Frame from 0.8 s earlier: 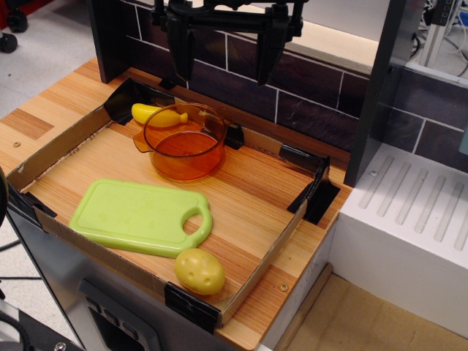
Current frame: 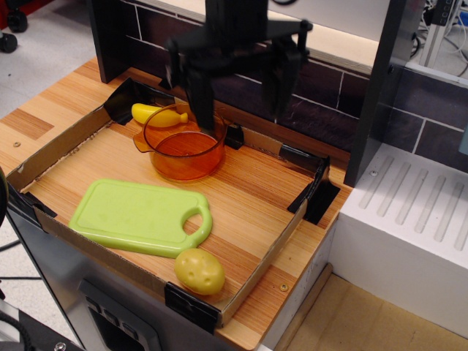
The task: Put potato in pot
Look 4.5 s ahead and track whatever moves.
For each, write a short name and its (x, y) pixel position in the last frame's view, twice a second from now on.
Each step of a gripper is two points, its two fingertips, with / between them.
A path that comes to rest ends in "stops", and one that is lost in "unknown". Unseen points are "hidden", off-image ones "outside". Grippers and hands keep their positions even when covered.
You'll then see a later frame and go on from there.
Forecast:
yellow toy potato: (199, 271) (199, 271) (199, 271) (206, 266) (213, 260) (219, 254) (199, 185) (169, 111) (161, 108) (202, 132)
black robot gripper: (207, 129)/(276, 116) (209, 197)/(262, 159) (201, 246)/(249, 203) (201, 255)/(246, 216) (201, 265)/(243, 228) (200, 274)/(240, 241) (180, 209)/(215, 177) (152, 135)/(183, 105) (139, 121)/(167, 92) (170, 142)/(205, 111)

